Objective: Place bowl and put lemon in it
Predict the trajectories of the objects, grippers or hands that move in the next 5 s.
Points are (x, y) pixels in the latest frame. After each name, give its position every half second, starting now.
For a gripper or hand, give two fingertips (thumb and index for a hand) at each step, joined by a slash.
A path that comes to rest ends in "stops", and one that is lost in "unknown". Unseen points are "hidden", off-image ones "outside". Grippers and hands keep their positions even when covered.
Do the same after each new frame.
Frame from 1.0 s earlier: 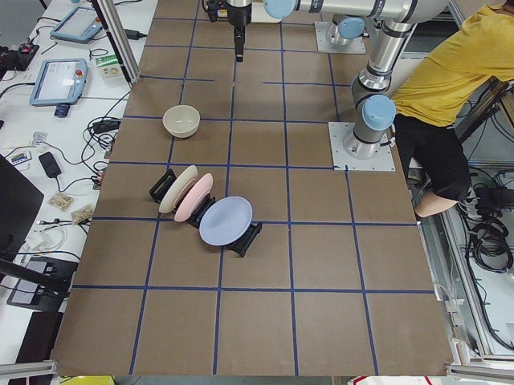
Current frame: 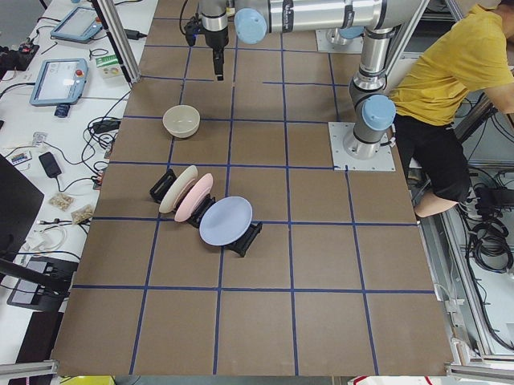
cream bowl: (181, 121) (181, 121) (181, 121) (181, 121) (185, 116) (202, 91) (220, 71) (230, 72) stops
yellow lemon: hidden (223, 5) (223, 5) (223, 5) (223, 5) (224, 4) (225, 2) hidden hidden hidden (222, 25)
reacher stick with green handle: hidden hidden hidden hidden hidden hidden (502, 101) (502, 103) (495, 136) (485, 184) (446, 201)
right black gripper (nearer arm): (220, 80)/(220, 77) (191, 111)/(190, 106) (185, 124)/(185, 118) (181, 136)/(182, 128) (182, 133)/(183, 130) (199, 106)/(200, 103) (218, 84)/(218, 82) (228, 85)/(228, 82) (228, 82)/(228, 78) (225, 76)/(225, 70) (229, 68)/(229, 63)
left black gripper (farther arm): outside outside outside outside (220, 4)/(224, 0) (222, 6)/(225, 1) (224, 5)/(226, 0) outside outside outside (223, 29)/(226, 22)
hand of person in yellow on the left: outside outside outside outside outside outside (474, 97)/(476, 103) (475, 101)/(477, 107) (466, 109)/(466, 117) (451, 119)/(451, 130) (438, 131)/(433, 143)

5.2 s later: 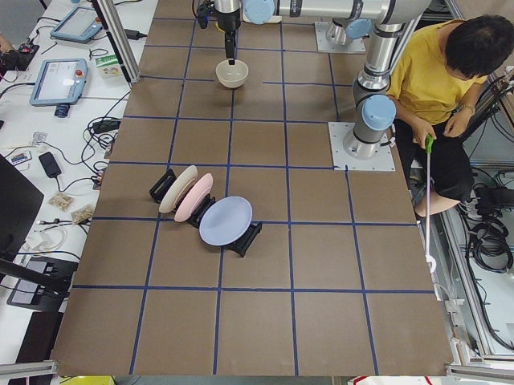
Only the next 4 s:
yellow lemon: (222, 25) (225, 44) (228, 61) (231, 73) stops
reacher stick with green handle: (428, 204) (421, 182) (420, 181) (419, 181) (420, 176) stops
left black gripper (farther arm): (223, 29)/(226, 22) (223, 47)/(226, 41) (226, 65)/(230, 58) (227, 79)/(231, 68) (228, 75)/(231, 65) (230, 69)/(232, 61) (233, 59)/(235, 54) stops
hand of person in yellow on the left: (433, 136)/(426, 148) (429, 147)/(421, 157) (436, 153)/(428, 164) (440, 162)/(434, 171) (436, 166)/(432, 174) (433, 169)/(429, 177) (430, 172)/(426, 179) stops
hand of person in yellow on the right: (445, 132)/(449, 136) (428, 164)/(428, 170) (429, 169)/(429, 176) (433, 168)/(431, 176) (434, 168)/(434, 176) (435, 169)/(435, 177) (433, 172)/(433, 180) (432, 173)/(431, 181) (431, 173)/(429, 181)

